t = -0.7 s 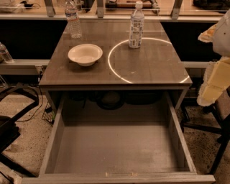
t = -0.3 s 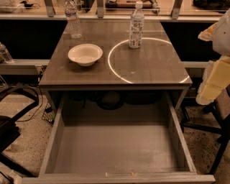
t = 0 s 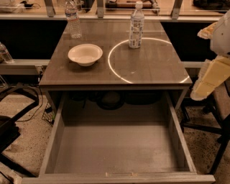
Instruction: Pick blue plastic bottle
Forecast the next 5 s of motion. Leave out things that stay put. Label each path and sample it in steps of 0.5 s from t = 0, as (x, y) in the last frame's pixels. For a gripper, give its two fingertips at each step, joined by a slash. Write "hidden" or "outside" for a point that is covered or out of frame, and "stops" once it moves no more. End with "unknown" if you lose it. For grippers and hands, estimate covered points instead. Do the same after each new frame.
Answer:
robot gripper: (195, 97)/(198, 34) (188, 94)/(201, 39) (178, 83)/(203, 39) (167, 68)/(200, 37) (162, 63)/(195, 35) (155, 58)/(188, 31) (144, 47)/(176, 25) (136, 38)/(166, 20) (129, 33)/(158, 19) (125, 31)/(151, 20) (123, 28)/(143, 21)

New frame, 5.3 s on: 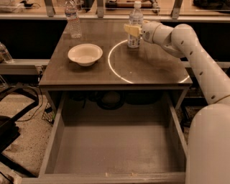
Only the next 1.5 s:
clear plastic bottle with blue-and-white label: (135, 26) (134, 26) (134, 22) (135, 18)
robot gripper: (124, 27)/(141, 21) (124, 27)/(139, 21) (124, 23)/(139, 17) (125, 20)/(140, 13)

